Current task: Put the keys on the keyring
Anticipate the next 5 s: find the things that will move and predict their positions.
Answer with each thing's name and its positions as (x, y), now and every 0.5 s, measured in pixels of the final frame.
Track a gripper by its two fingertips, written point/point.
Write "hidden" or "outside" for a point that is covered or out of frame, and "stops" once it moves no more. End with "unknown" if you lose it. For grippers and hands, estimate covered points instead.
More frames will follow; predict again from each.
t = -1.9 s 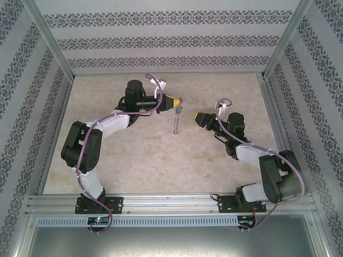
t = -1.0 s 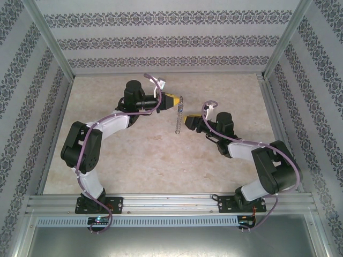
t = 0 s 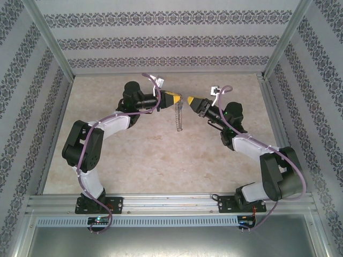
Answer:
robot's right gripper: (188, 98)/(191, 98) (184, 96)/(186, 96) (182, 97)/(183, 97) (182, 96)/(182, 96) (186, 97)/(186, 97) (184, 98)/(185, 98) (182, 100)/(182, 99) (183, 98)/(183, 98) (184, 97)/(184, 97) (185, 97)/(186, 96) (192, 105)/(194, 104)

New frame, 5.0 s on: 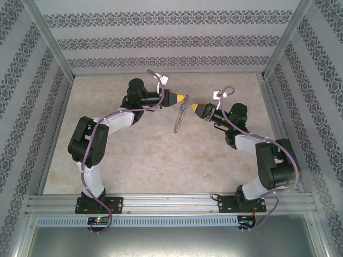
metal keyring plate with small rings: (181, 114) (181, 113) (182, 112) (184, 111) (181, 111) (181, 113) (182, 114) (182, 115) (183, 115) (180, 111) (178, 104)
key with blue tag: (183, 110) (184, 110) (184, 110) (183, 109) (184, 112) (185, 112) (187, 108) (186, 105) (186, 104) (185, 100) (180, 95)
robot's left gripper: (183, 97)/(183, 97) (184, 96)/(184, 96) (184, 97)/(184, 97) (184, 97)/(184, 97) (184, 97)/(184, 97) (183, 98)/(184, 98) (183, 100)/(183, 100) (183, 101)/(183, 101) (183, 101)/(183, 101) (181, 100)/(183, 103) (170, 96)/(174, 99)
robot's right gripper: (192, 105)/(194, 104) (185, 110)/(189, 108) (182, 107)/(184, 105) (183, 107)/(183, 107) (186, 108)/(186, 108) (187, 108)/(187, 108) (188, 105)/(189, 105) (188, 103)/(188, 102) (188, 101)/(188, 101) (186, 97)/(186, 97) (182, 91)/(182, 91)

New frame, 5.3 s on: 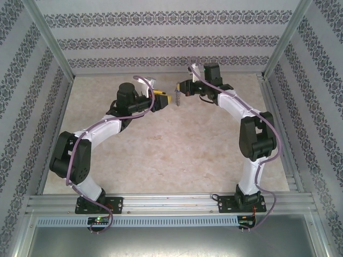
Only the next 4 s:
metal keyring plate with small rings: (178, 97) (173, 101) (168, 108) (167, 110) stops
key with blue tag: (177, 91) (172, 103) (167, 121) (163, 128) stops
robot's left gripper: (165, 94)/(170, 97) (164, 94)/(169, 97) (164, 94)/(169, 97) (164, 95)/(169, 97) (160, 92)/(170, 97) (130, 93)/(148, 98) (98, 111)/(118, 112) (98, 121)/(118, 120) (104, 122)/(123, 123)
robot's right gripper: (178, 87)/(179, 87) (171, 101)/(172, 101) (167, 119)/(167, 119) (159, 132)/(165, 131) (169, 126)/(180, 125) (215, 100)/(232, 104) (230, 107)/(249, 111) (229, 113)/(248, 116) (221, 120)/(239, 120)

